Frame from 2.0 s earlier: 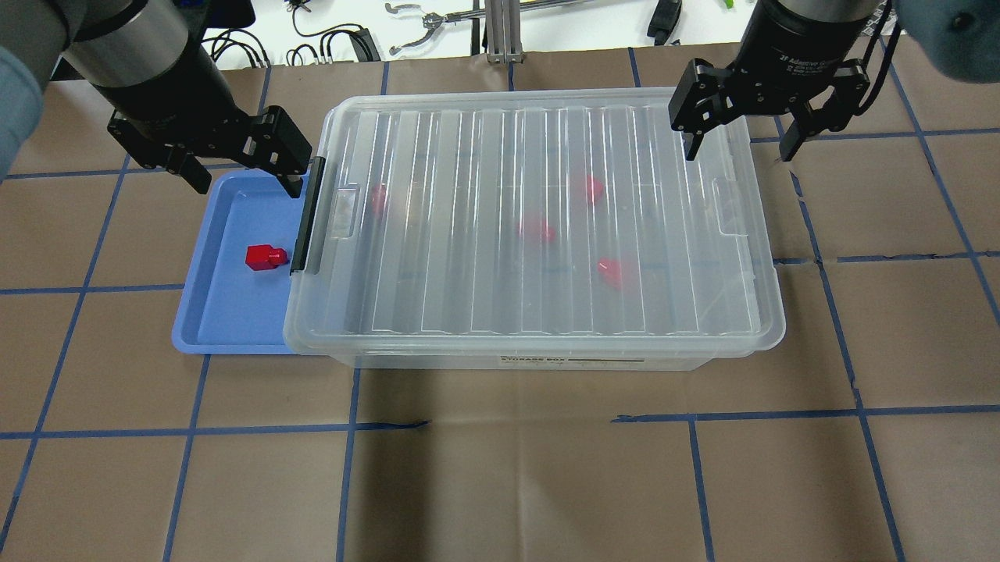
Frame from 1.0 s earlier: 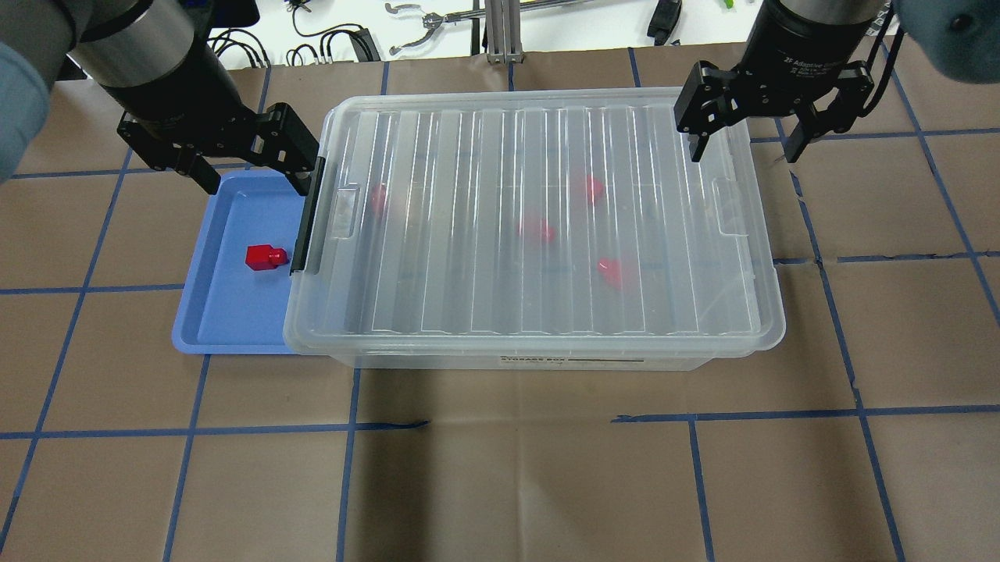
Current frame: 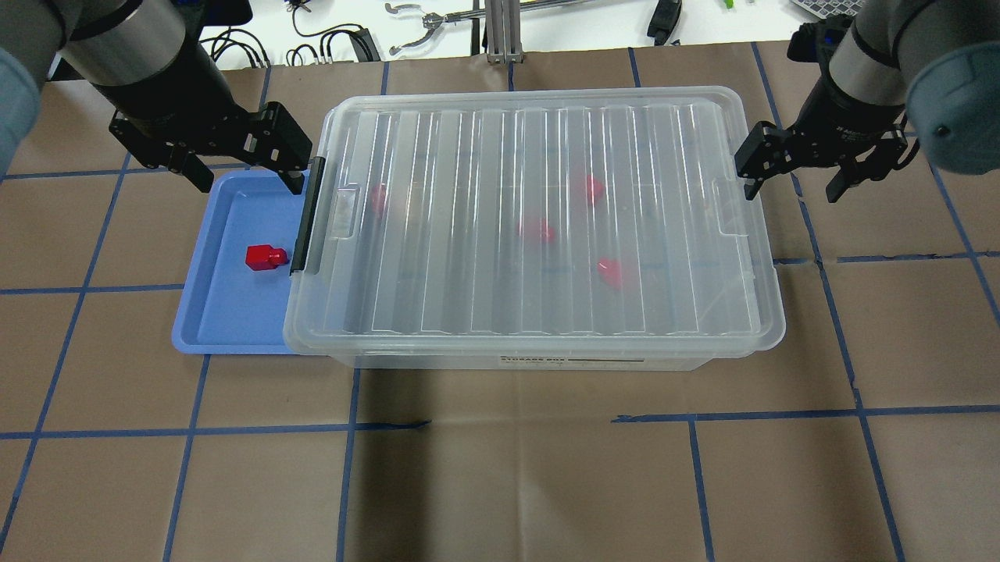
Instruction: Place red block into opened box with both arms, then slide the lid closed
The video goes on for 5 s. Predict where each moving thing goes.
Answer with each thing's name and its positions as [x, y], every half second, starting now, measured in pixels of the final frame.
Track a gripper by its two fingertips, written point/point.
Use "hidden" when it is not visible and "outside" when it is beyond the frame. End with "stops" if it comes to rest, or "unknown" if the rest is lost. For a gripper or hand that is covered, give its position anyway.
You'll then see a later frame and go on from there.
clear plastic lid: [536, 220] [536, 220] [538, 220] [553, 220] [590, 220] [622, 220] [648, 220] [679, 221] [702, 222] stops
robot's left gripper: [214, 185]/[296, 186] [213, 185]/[295, 186] [213, 185]/[295, 186] [218, 187]/[299, 190] [229, 198]/[304, 213] [247, 197]/[305, 233] [236, 168]/[273, 220] [200, 167]/[216, 218] [216, 173]/[220, 220] [247, 190]/[244, 235] [259, 219]/[257, 264]
robot's right gripper: [747, 202]/[821, 205] [745, 231]/[816, 231] [751, 239]/[822, 239] [776, 239]/[847, 239] [815, 240]/[886, 237] [843, 242]/[913, 239] [880, 245]/[952, 240] [916, 251]/[990, 246] [930, 249]/outside [938, 243]/outside [935, 196]/outside

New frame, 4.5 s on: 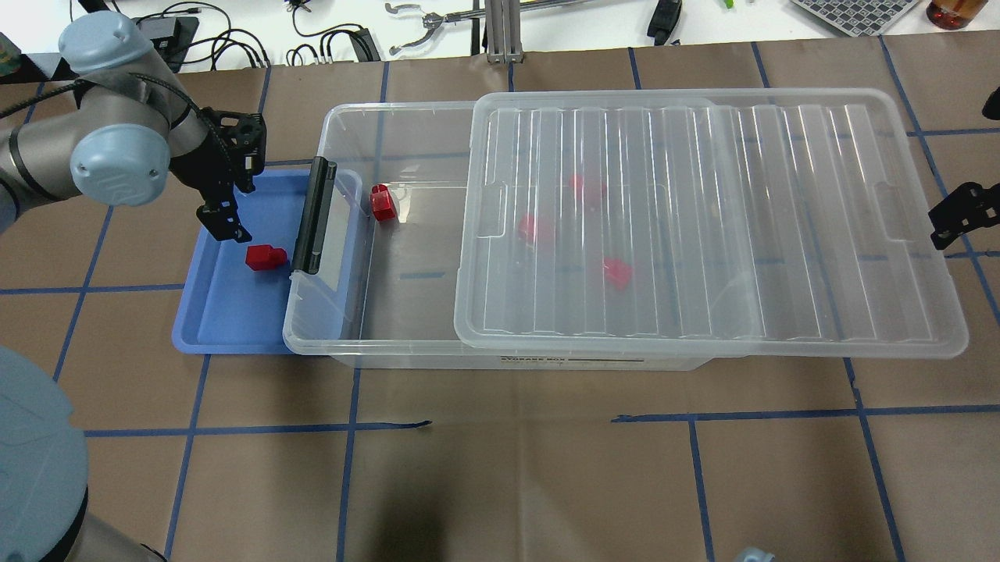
red block: [266, 258] [266, 258] [266, 258] [263, 256] [246, 240] [237, 206] [320, 188] [384, 213] [396, 236] [398, 247] [403, 257]
robot's left gripper: [248, 192]/[245, 237] [260, 221]/[258, 266] [268, 236]/[265, 277] [265, 247]/[262, 267] [248, 238]/[246, 255] [239, 203]/[236, 221] [314, 181]/[312, 201] [381, 202]/[381, 221] [395, 228]/[395, 246] [395, 245]/[396, 262] [401, 251]/[401, 268]
robot's right gripper: [938, 242]/outside [933, 192]/outside [860, 124]/[956, 126] [751, 106]/[845, 112] [708, 144]/[798, 152] [699, 166]/[788, 173] stops

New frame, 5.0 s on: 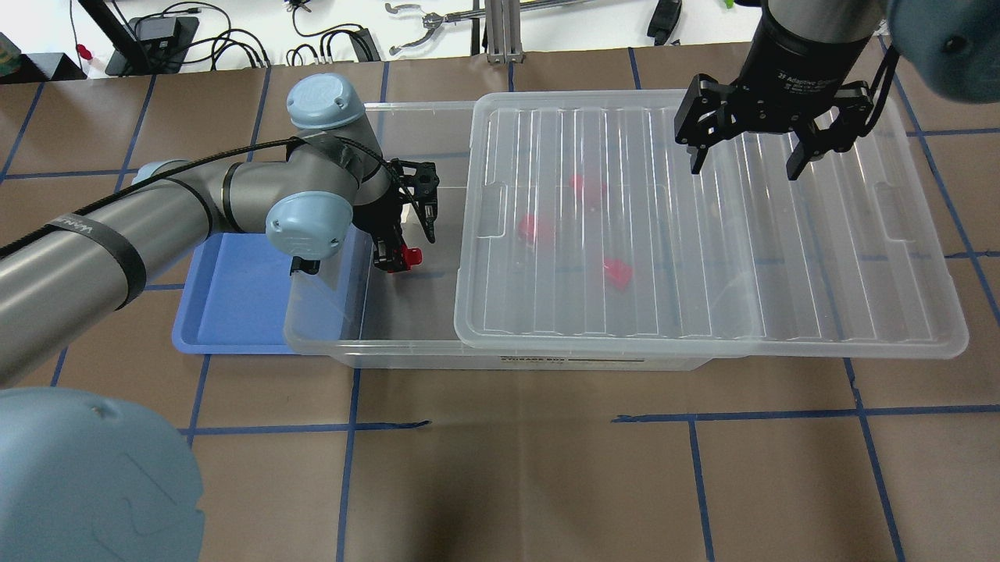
robot's left gripper: [401, 252]/[402, 268] [408, 252]/[409, 269] [404, 229]/[406, 267] [392, 200]/[394, 246] [362, 165]/[366, 220] [330, 160]/[357, 215] [280, 145]/[346, 172] [245, 154]/[324, 158] [222, 164]/[303, 164] [216, 161]/[296, 161] [214, 160]/[295, 159]
robot's right gripper: [698, 168]/[787, 174] [704, 165]/[793, 171] [705, 163]/[793, 170] [711, 156]/[799, 164] [728, 151]/[818, 158] [818, 141]/[907, 143] [906, 147]/[994, 144] [966, 173]/outside [987, 228]/outside [975, 249]/outside [956, 246]/outside

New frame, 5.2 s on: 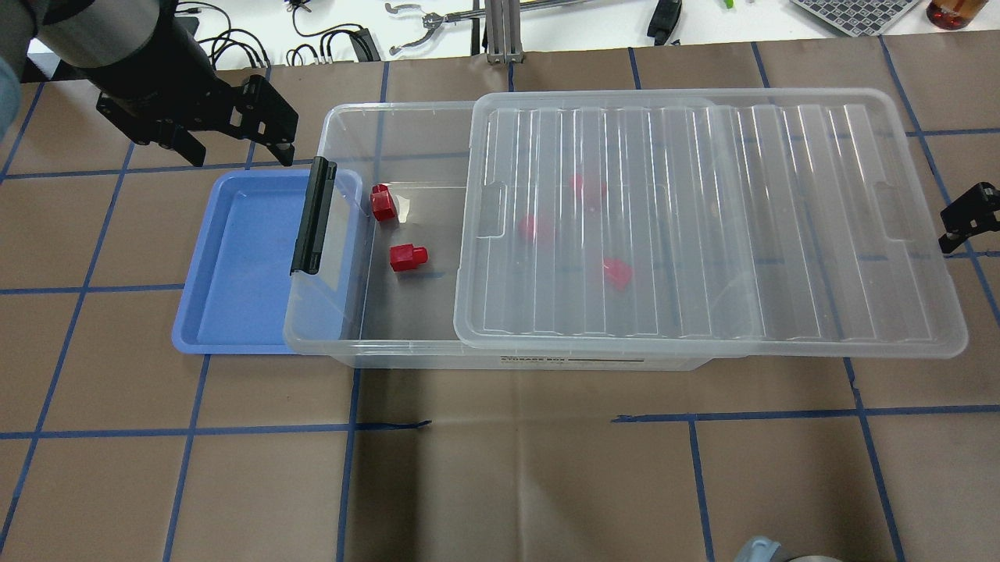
clear plastic lid: [702, 222] [684, 222] [664, 221] [641, 221] [618, 220] [590, 220] [561, 220] [536, 219] stops
robot's right gripper: [949, 246]/outside [928, 252]/outside [910, 252]/[983, 261] [883, 252]/[953, 264] [847, 248]/[917, 259] [821, 247]/[891, 256] [797, 245]/[865, 254] [772, 243]/[840, 253] [792, 221]/[864, 226] [782, 161]/[861, 162] [724, 127]/[810, 130]

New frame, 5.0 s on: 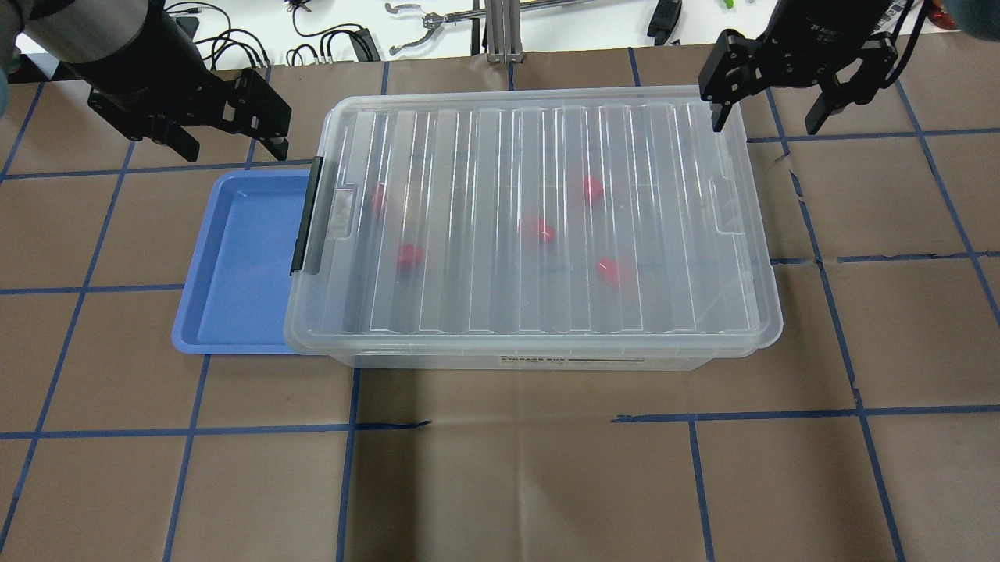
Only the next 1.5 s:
robot's right gripper: [721, 126]/[807, 129] [694, 135]/[783, 138] [694, 138]/[785, 139] [703, 136]/[794, 138]

